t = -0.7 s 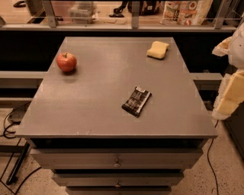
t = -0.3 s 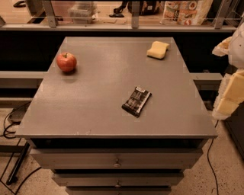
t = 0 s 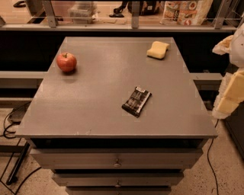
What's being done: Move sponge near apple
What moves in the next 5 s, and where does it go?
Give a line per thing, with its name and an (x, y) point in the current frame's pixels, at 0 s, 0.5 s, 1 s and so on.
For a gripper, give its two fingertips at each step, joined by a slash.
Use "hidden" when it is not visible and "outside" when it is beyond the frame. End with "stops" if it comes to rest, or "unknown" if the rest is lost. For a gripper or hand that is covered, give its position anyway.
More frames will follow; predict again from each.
robot gripper: (218, 115)/(214, 50) (205, 101)/(216, 42) (196, 87)/(215, 35) (189, 77)/(212, 29) (180, 69)/(206, 28) (170, 61)/(199, 29) (161, 55)/(191, 30) (153, 52)/(184, 31) (148, 54)/(176, 33) (144, 56)/(171, 36) (146, 54)/(167, 40)

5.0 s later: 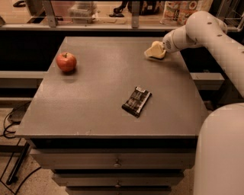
yellow sponge: (158, 50) (158, 50) (153, 48) (147, 44) (140, 41) (129, 40) (113, 45) (98, 50) (94, 57) (93, 62) (92, 63)
robot gripper: (146, 54)/(167, 40) (148, 52)/(161, 43) (145, 48)/(154, 42) (140, 44)/(147, 38) (133, 40)/(139, 34) (123, 40)/(128, 33) (106, 45)/(112, 37) (92, 50)/(98, 42) (88, 58)/(94, 49) (87, 62)/(92, 53) (85, 70)/(94, 48)

